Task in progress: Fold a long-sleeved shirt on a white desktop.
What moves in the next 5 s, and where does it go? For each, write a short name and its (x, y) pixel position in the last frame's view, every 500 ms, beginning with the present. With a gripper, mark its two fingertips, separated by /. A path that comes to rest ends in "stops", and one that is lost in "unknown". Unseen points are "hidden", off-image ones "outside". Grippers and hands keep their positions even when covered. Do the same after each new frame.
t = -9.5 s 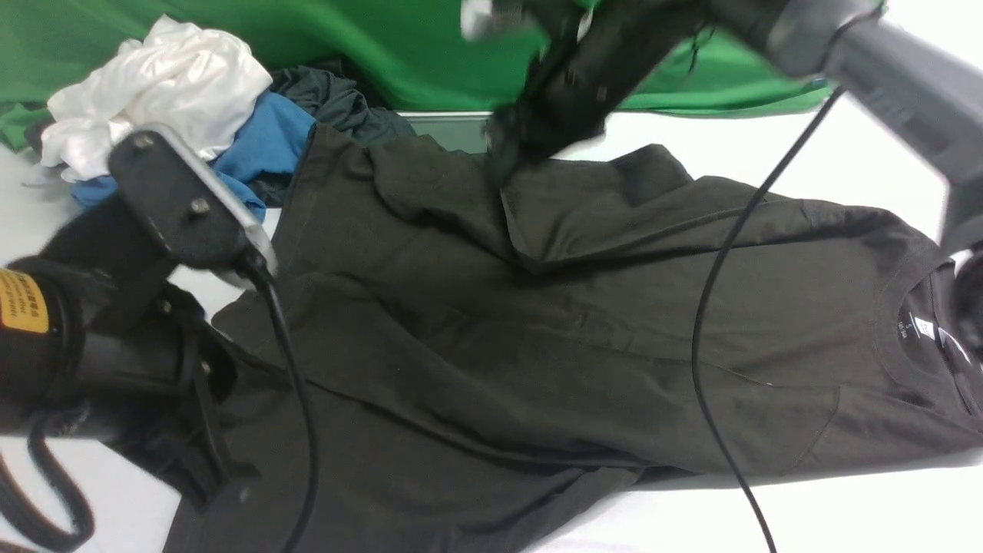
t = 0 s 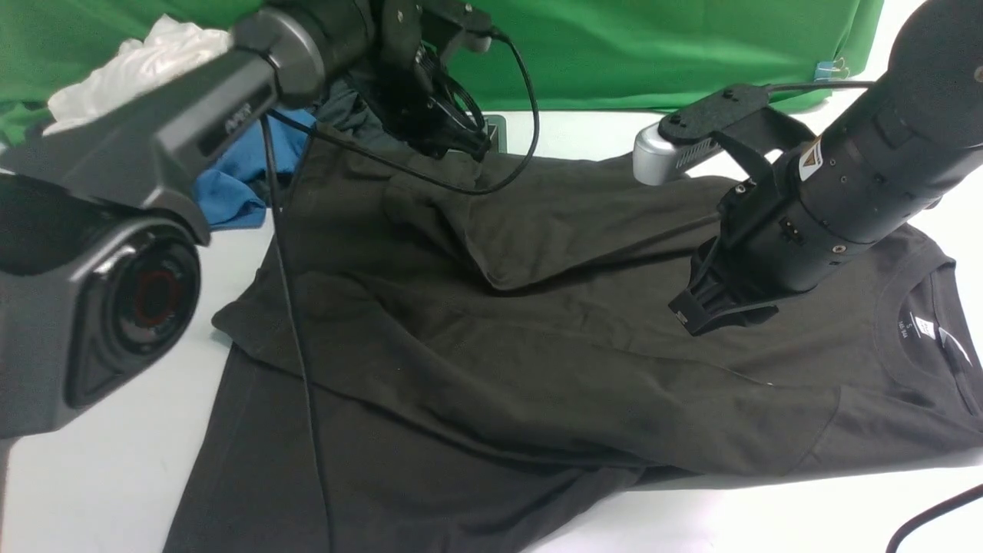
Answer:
robot's left gripper: (441, 152)/(443, 153) (464, 149)/(479, 156) (456, 184)/(480, 196) (463, 177)/(467, 179) (450, 156)/(478, 170) (454, 166)/(469, 173) (460, 152)/(488, 164) (460, 163)/(474, 171) (455, 167)/(458, 169) (397, 187)/(400, 188) (330, 225)/(340, 229)

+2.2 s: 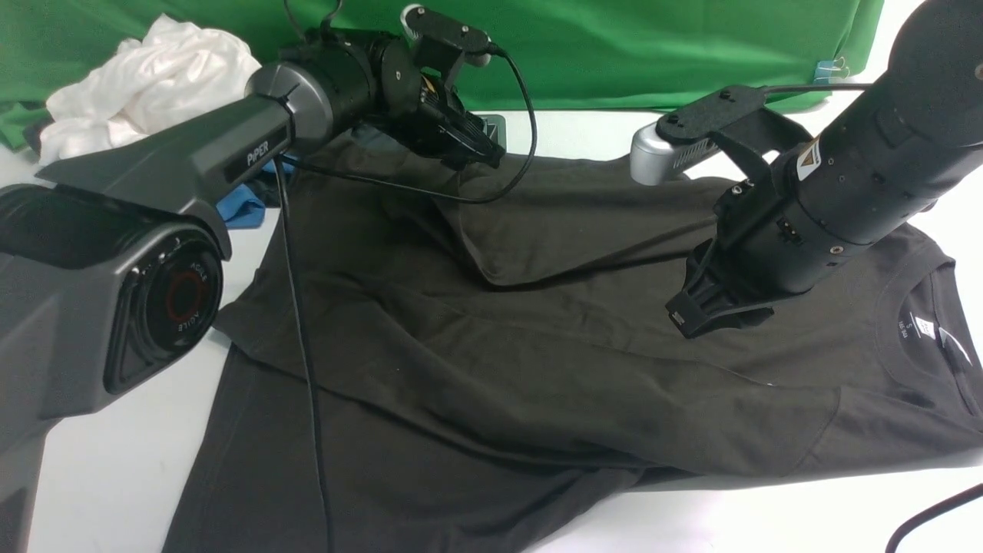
robot's left gripper: (453, 145)/(475, 156) (453, 154)/(473, 164) (458, 166)/(480, 177) (461, 166)/(471, 171) (424, 171)/(427, 173) (364, 201)/(367, 203) (291, 238)/(324, 248) (375, 146)/(384, 149) (430, 221)/(457, 238) (392, 251)/(396, 254) (255, 227)/(259, 229)

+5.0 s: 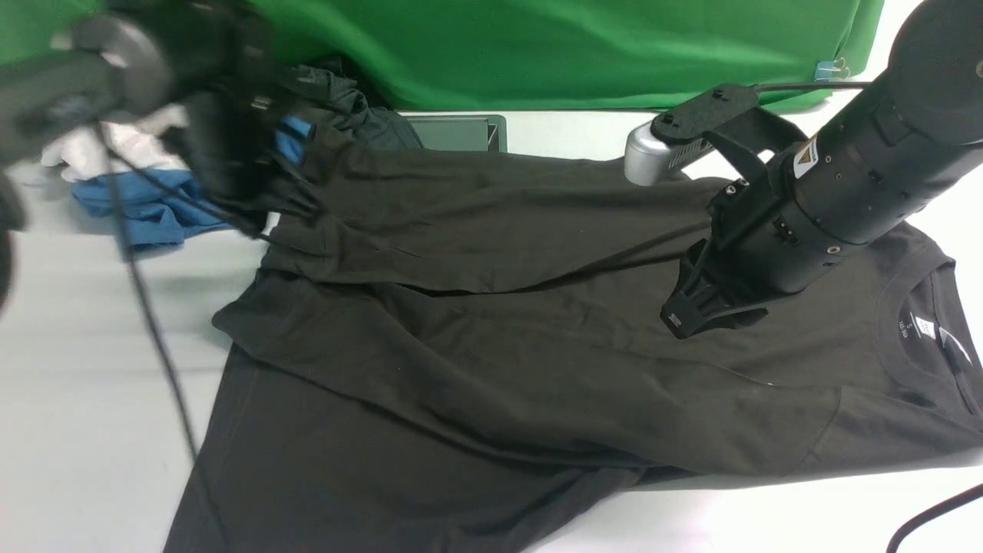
dark gray long-sleeved shirt: (556, 353) (556, 353) (556, 353) (556, 354) (555, 358) (553, 366) (555, 371) (567, 398) (578, 425) (575, 420) (553, 383)
robot's left gripper: (255, 227)/(259, 229) (280, 255)/(284, 258) (279, 532)/outside (270, 534)/outside outside (243, 538)/(245, 544) (247, 540)/(249, 546) (248, 540)/(250, 545) outside (169, 507)/(171, 513) (230, 304)/(232, 309)
robot's right gripper: (673, 330)/(687, 320) (716, 322)/(728, 315) (805, 433)/(813, 426) (794, 425)/(803, 418) (879, 453)/(896, 442) (942, 493)/outside (944, 461)/outside (920, 460)/(975, 482) outside outside (936, 357)/(946, 358)

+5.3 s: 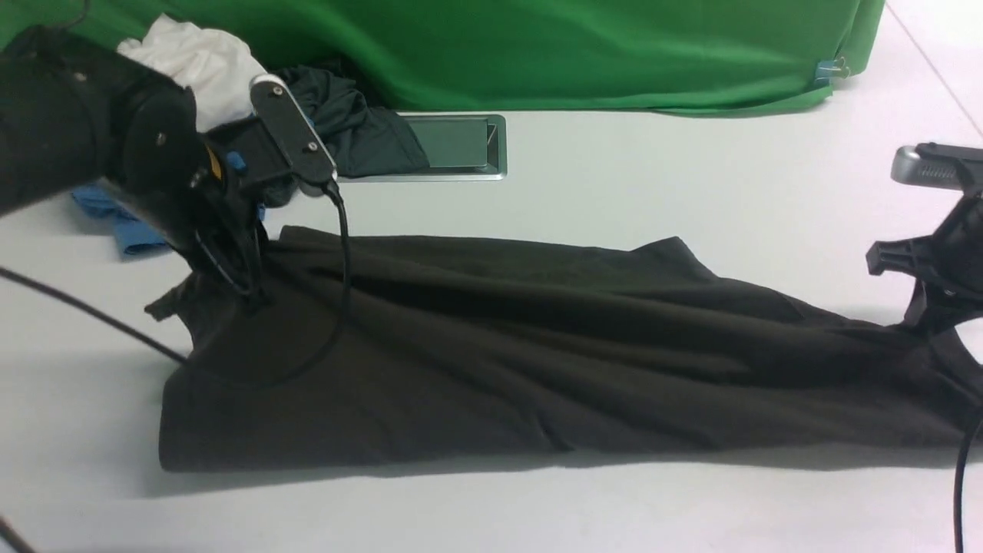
dark gray long-sleeved shirt: (538, 359) (547, 332) (553, 320) (558, 320) stops
robot's left gripper: (239, 251)/(241, 254) (247, 220)/(249, 224) (297, 201)/(299, 204) (308, 183)/(316, 198) (286, 161)/(333, 201) (369, 307)/(371, 308) (359, 312)/(360, 314) (358, 311)/(360, 313) (356, 308)/(358, 309) (352, 311)/(354, 312) (357, 320)/(359, 322)
robot's right gripper: (911, 341)/(920, 342) (930, 296)/(939, 298) (900, 288)/(927, 295) (902, 205)/(926, 206) (687, 250)/(718, 223) (609, 264)/(625, 218) (591, 267)/(605, 224) (592, 271)/(594, 263) (600, 217)/(600, 215) (621, 194)/(639, 169) (881, 267)/(946, 252)

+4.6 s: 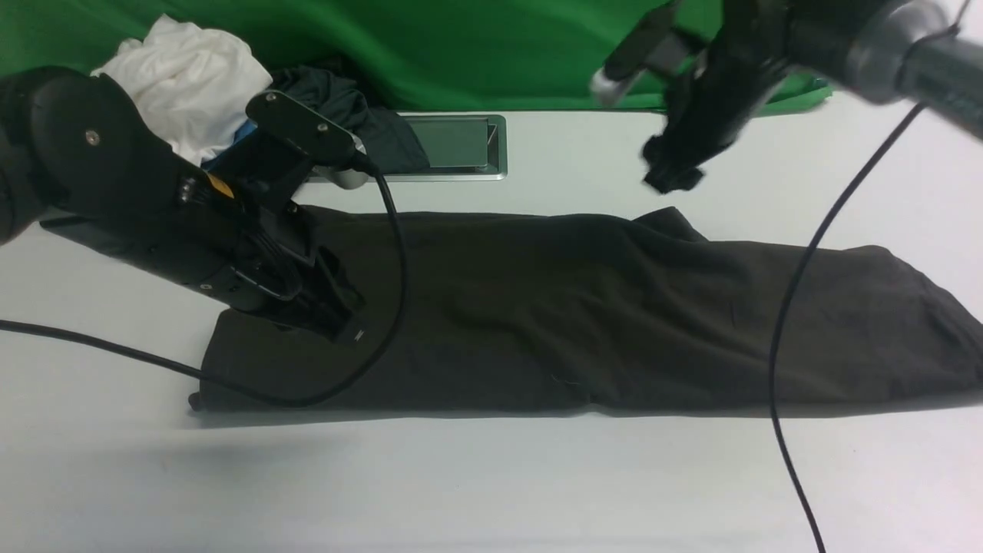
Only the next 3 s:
dark gray long-sleeved shirt: (562, 320) (562, 320) (562, 320) (604, 311) (645, 303) (687, 295) (602, 292)
robot's left gripper: (349, 311)/(351, 312) (360, 317)/(361, 318) (363, 311)/(365, 312) (365, 310)/(367, 312) (366, 313)/(368, 314) (346, 311)/(348, 312) (319, 255)/(321, 257)
robot's right gripper: (655, 193)/(687, 158) (910, 291)/outside (911, 358)/outside (899, 361)/(909, 361) outside (918, 112)/(927, 117) (621, 77)/(629, 83)

